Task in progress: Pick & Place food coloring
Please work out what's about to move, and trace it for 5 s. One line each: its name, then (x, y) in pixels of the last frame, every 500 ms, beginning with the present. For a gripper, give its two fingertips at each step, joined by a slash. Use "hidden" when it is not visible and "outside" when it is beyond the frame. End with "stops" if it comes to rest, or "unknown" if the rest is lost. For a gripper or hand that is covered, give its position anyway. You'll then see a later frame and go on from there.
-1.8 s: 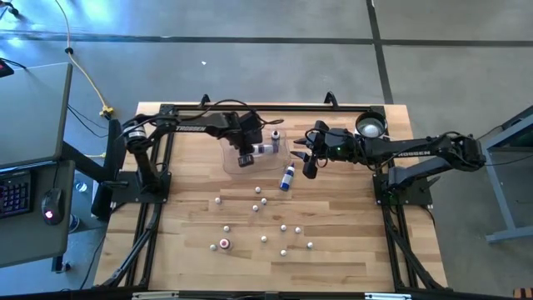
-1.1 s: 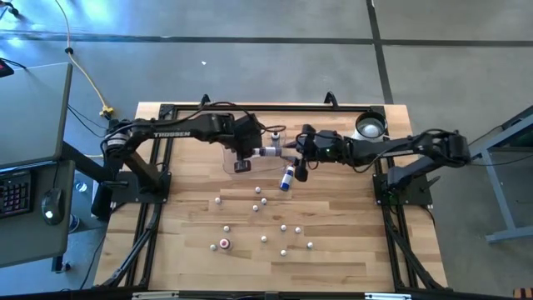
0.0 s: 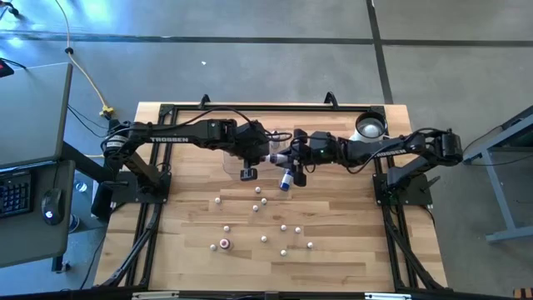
dark blue food coloring bottle: (276, 158) (276, 159) (277, 158) (280, 156) (290, 152) (301, 148) (295, 152) stops
robot's left gripper: (263, 158)/(263, 159) (264, 157)/(264, 159) (264, 151)/(264, 159) (261, 146)/(262, 154) (233, 130)/(234, 139) (254, 142)/(254, 151) (276, 144)/(276, 153) (279, 148)/(277, 158) (278, 141)/(278, 150) (279, 140)/(279, 149) (281, 144)/(279, 160)
robot's right gripper: (276, 165)/(276, 155) (276, 165)/(276, 158) (276, 163)/(276, 156) (276, 160)/(276, 153) (294, 141)/(296, 134) (299, 153)/(299, 145) (291, 158)/(290, 151) stops

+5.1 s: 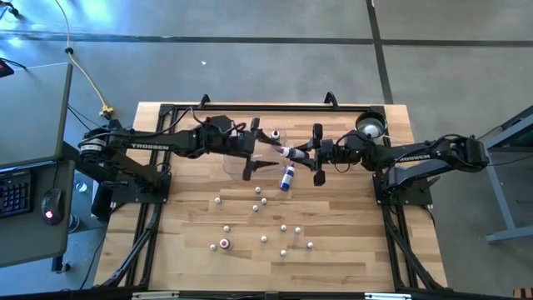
dark blue food coloring bottle: (293, 153) (293, 153) (292, 152) (289, 153) (276, 143) (269, 137) hidden hidden (281, 146) stops
robot's left gripper: (281, 145)/(279, 162) (289, 144)/(288, 160) (289, 148)/(288, 156) (288, 150)/(287, 156) (272, 136)/(273, 142) (273, 138)/(274, 142) (276, 140)/(277, 144) (278, 139)/(279, 143) (278, 141)/(280, 145) (278, 140)/(280, 147) (277, 136)/(280, 144)
robot's right gripper: (291, 158)/(290, 151) (291, 158)/(290, 151) (291, 158)/(290, 151) (290, 162)/(290, 151) (298, 168)/(299, 158) stops

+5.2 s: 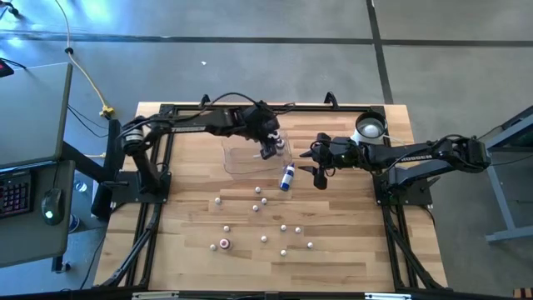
bright blue food coloring bottle: (287, 178) (287, 178) (287, 178) (288, 178) (288, 180) (288, 182) (287, 174) (286, 162) hidden (288, 157) (288, 157)
robot's left gripper: (275, 134)/(278, 142) (266, 155)/(267, 164) (252, 139)/(253, 149) (250, 128)/(251, 139) (249, 126)/(251, 136) (249, 126)/(251, 136) (249, 125)/(250, 136) (244, 127)/(245, 138) (239, 129)/(240, 139) stops
robot's right gripper: (298, 167)/(299, 157) (300, 176)/(299, 166) (292, 180)/(290, 170) (292, 183)/(290, 174) (293, 187)/(292, 177) (293, 184)/(293, 179) (297, 182)/(296, 176) (294, 156)/(290, 151) (293, 150)/(287, 148) (293, 150)/(286, 149) (292, 154)/(285, 155)

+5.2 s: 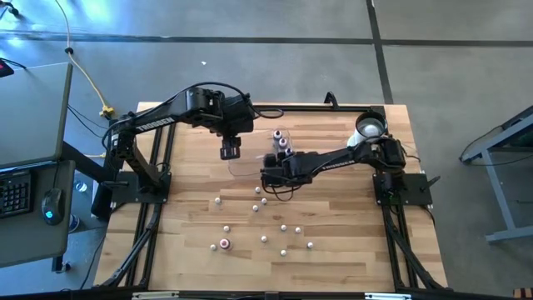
bright blue food coloring bottle: (287, 157) (289, 158) (290, 158) hidden hidden hidden hidden (278, 173) stops
robot's left gripper: (238, 129)/(239, 140) (238, 129)/(239, 140) (238, 129)/(239, 140) (238, 129)/(239, 140) (239, 129)/(239, 140) (239, 129)/(240, 140) (239, 129)/(240, 139) (233, 130)/(234, 141) (233, 142)/(233, 153) (262, 152)/(263, 162) (263, 158)/(264, 166)
robot's right gripper: (292, 153)/(285, 154) (292, 153)/(286, 153) (294, 151)/(288, 151) (295, 151)/(288, 150) (295, 153)/(289, 152) (298, 150)/(289, 149) (297, 155)/(288, 153) (297, 154)/(293, 147) (303, 164)/(304, 156) (305, 153)/(307, 146) (304, 155)/(306, 148)

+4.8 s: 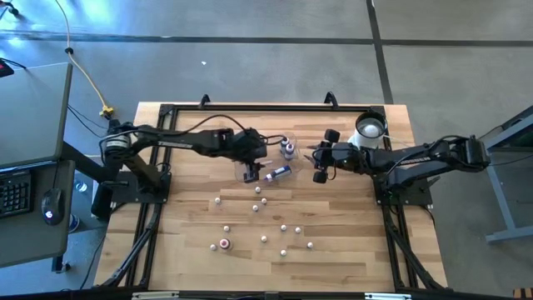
bright blue food coloring bottle: (278, 173) (278, 173) (278, 173) (279, 172) (279, 170) (278, 170) (275, 153) (288, 159) stops
robot's left gripper: (264, 156)/(265, 165) (265, 162)/(266, 170) (268, 170)/(268, 177) (269, 170)/(269, 177) (269, 167)/(268, 175) (267, 168)/(267, 172) (261, 154)/(261, 159) (276, 158)/(276, 162) (281, 154)/(281, 160) (284, 156)/(284, 161) (287, 155)/(287, 161)
robot's right gripper: (304, 155)/(306, 148) (304, 155)/(306, 148) (303, 154)/(305, 147) (303, 155)/(305, 147) (303, 155)/(305, 148) (303, 155)/(305, 148) (299, 156)/(301, 149) (295, 163)/(296, 155) stops

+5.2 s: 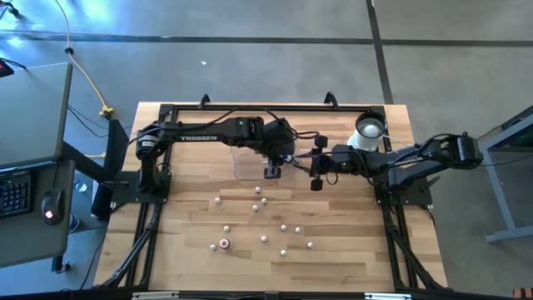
robot's left gripper: (286, 156)/(286, 161) (279, 159)/(278, 164) (282, 157)/(282, 161) (282, 155)/(281, 160) (283, 159)/(283, 163) (285, 158)/(284, 162) (287, 159)/(286, 164) (286, 153)/(284, 162) (277, 147)/(276, 156) (241, 140)/(242, 150) (224, 197)/(225, 205)
robot's right gripper: (294, 165)/(295, 157) (298, 159)/(299, 151) (308, 152)/(310, 145) (310, 157)/(312, 150) (300, 165)/(301, 158) (295, 170)/(296, 163) (294, 170)/(294, 163) (294, 170)/(294, 163) (294, 170)/(294, 164) (301, 174)/(301, 167) (301, 180)/(300, 172)

